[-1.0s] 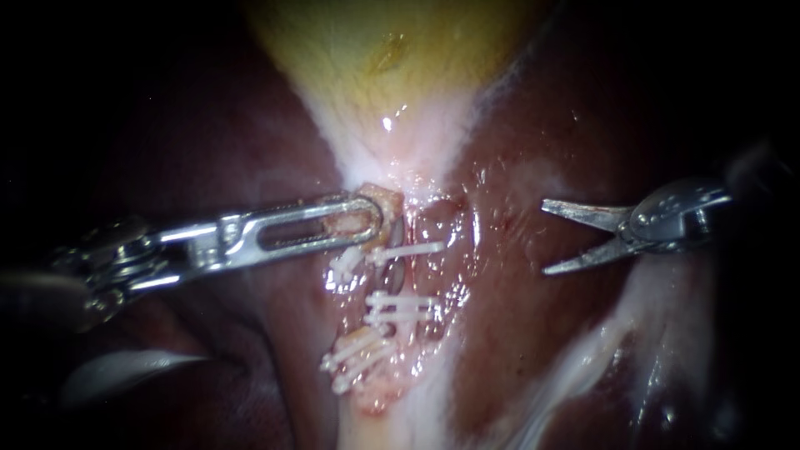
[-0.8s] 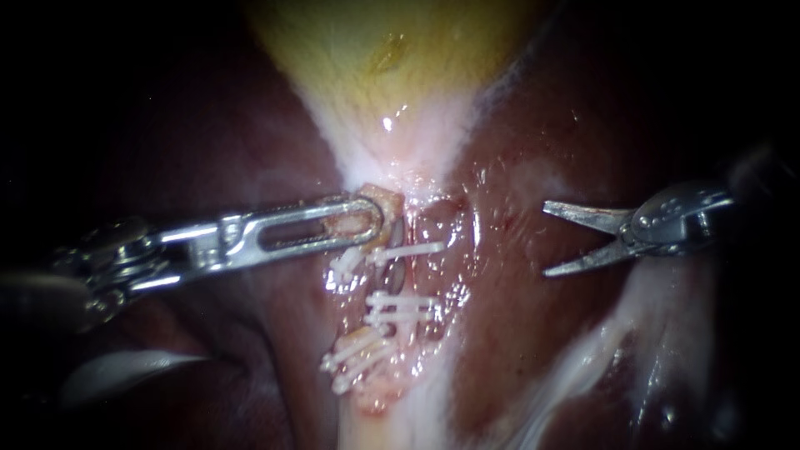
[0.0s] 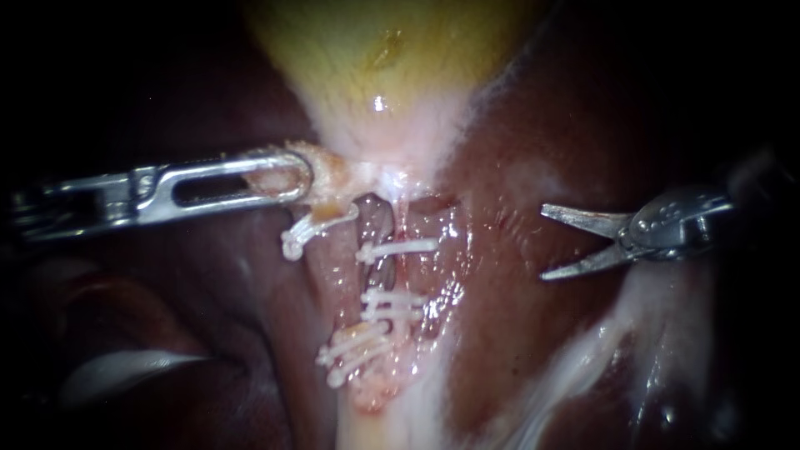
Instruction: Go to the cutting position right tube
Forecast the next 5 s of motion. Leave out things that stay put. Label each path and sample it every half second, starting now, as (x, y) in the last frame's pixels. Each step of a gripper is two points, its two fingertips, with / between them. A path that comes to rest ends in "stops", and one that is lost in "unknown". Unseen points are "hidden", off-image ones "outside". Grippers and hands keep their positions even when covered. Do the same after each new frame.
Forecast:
thin red tube with white clips: (401, 265) (397, 263) (398, 265) (395, 266) (388, 267) (384, 267) (390, 267) (398, 266) (397, 267) (393, 270) (379, 271)
right gripper: (541, 207)/(541, 276) (522, 213)/(520, 279) (487, 219)/(482, 278) (446, 227)/(440, 280) (410, 239)/(407, 289) (392, 247)/(393, 295) (395, 249)/(397, 292) (405, 257)/(400, 295) (391, 261)/(380, 299) (368, 268)/(371, 309) (335, 270)/(350, 312)

